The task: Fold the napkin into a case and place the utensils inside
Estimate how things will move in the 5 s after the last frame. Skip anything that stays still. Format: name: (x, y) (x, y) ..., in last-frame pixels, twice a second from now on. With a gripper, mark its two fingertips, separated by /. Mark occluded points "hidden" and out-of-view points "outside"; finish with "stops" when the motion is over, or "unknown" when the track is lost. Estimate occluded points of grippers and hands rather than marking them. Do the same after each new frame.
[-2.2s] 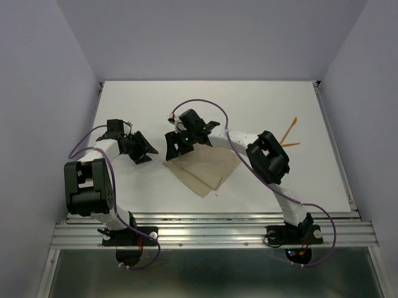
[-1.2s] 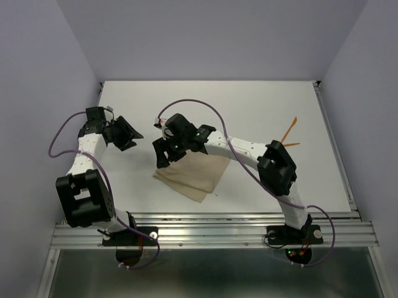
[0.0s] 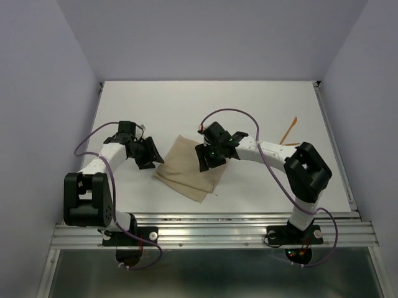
robot's left gripper: (155, 166)/(163, 161) (157, 167)/(163, 164) (160, 168)/(164, 166) (163, 167)/(163, 167) (166, 161)/(166, 161) (168, 157)/(168, 157) (168, 156)/(169, 156) (161, 149)/(164, 148) (174, 155)/(174, 155) stops
robot's right gripper: (200, 171)/(209, 168) (205, 179)/(214, 177) (205, 180)/(211, 179) (208, 181)/(208, 181) (210, 177)/(210, 177) (213, 175)/(213, 175) (215, 176)/(215, 176) (215, 177)/(215, 177) (215, 177)/(215, 177) (215, 175)/(215, 175) (216, 174)/(216, 174)

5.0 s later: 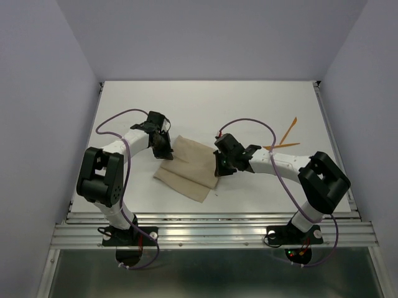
robot's left gripper: (172, 158)/(172, 158) (171, 158)/(171, 158) (147, 138)/(147, 138) (125, 142)/(125, 142) (124, 145)/(124, 145) (126, 147)/(126, 147) (128, 151)/(128, 151) (131, 154)/(131, 154) (139, 159)/(139, 159) (147, 165)/(147, 165) (150, 166)/(150, 166)
robot's right gripper: (216, 174)/(216, 174) (213, 168)/(216, 167) (179, 175)/(187, 170) (158, 179)/(165, 171) (156, 178)/(160, 173) (156, 177)/(156, 177) (155, 172)/(155, 172) (153, 166)/(153, 166) (157, 168)/(157, 168) stops

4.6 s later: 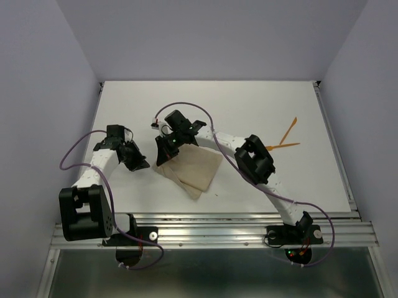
robot's left gripper: (148, 165)/(148, 165) (152, 166)/(152, 166) (156, 164)/(156, 164) (157, 163)/(157, 163) (157, 163)/(157, 163) (157, 162)/(157, 162) (144, 152)/(148, 150) (142, 170)/(147, 166) (145, 176)/(150, 171) (145, 174)/(149, 170) (149, 172)/(149, 172)
robot's right gripper: (157, 165)/(157, 165) (157, 166)/(157, 166) (158, 165)/(158, 165) (158, 165)/(160, 164) (165, 165)/(172, 163) (170, 178)/(179, 172) (190, 174)/(199, 167) (185, 203)/(191, 195) (187, 199)/(187, 199) stops

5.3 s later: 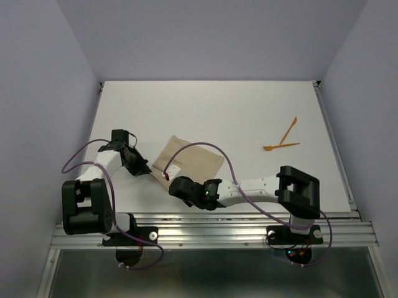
beige cloth napkin: (186, 166) (188, 162) (190, 160) (191, 160) (192, 160) (192, 160) stops
robot's left gripper: (150, 171)/(150, 171) (153, 160)/(153, 160) (156, 153)/(156, 153) (162, 150)/(162, 150) (166, 148)/(166, 148) (168, 151)/(168, 151) (169, 151)/(169, 151) (170, 148)/(172, 147) (166, 131)/(169, 129) (165, 145)/(169, 144) (167, 152)/(170, 151)
robot's right gripper: (186, 191)/(186, 191) (190, 180)/(190, 180) (194, 179)/(194, 179) (196, 177)/(196, 177) (198, 181)/(198, 181) (198, 177)/(206, 173) (197, 174)/(197, 174) (199, 177)/(199, 177) stops

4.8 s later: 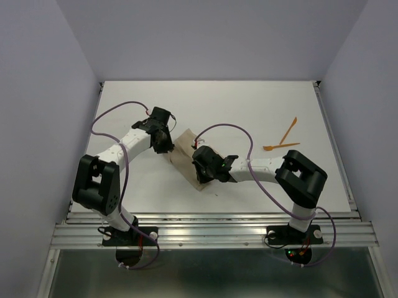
beige cloth napkin: (195, 159) (195, 159) (195, 159) (197, 159) (201, 159) (204, 160) stops
robot's left gripper: (167, 151)/(171, 150) (166, 154)/(170, 153) (169, 152)/(169, 152) (173, 147)/(173, 147) (178, 149)/(178, 149) (182, 149)/(182, 149) (184, 149)/(184, 149) stops
robot's right gripper: (198, 177)/(198, 177) (198, 177)/(198, 177) (198, 177)/(198, 177) (198, 177)/(198, 177) (197, 177)/(200, 176) (198, 152)/(204, 151) (186, 147)/(193, 146) (188, 146)/(194, 145) (190, 144)/(197, 143) (187, 142)/(194, 141) (189, 144)/(189, 144)

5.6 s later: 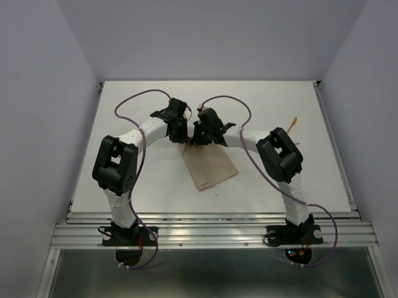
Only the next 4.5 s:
robot's right gripper: (192, 142)/(192, 142) (192, 143)/(192, 143) (192, 143)/(192, 143) (192, 143)/(192, 143) (196, 139)/(202, 139) (215, 127)/(224, 128) (215, 133)/(215, 133) (209, 129)/(209, 129) (200, 135)/(206, 134) (195, 141)/(198, 141)

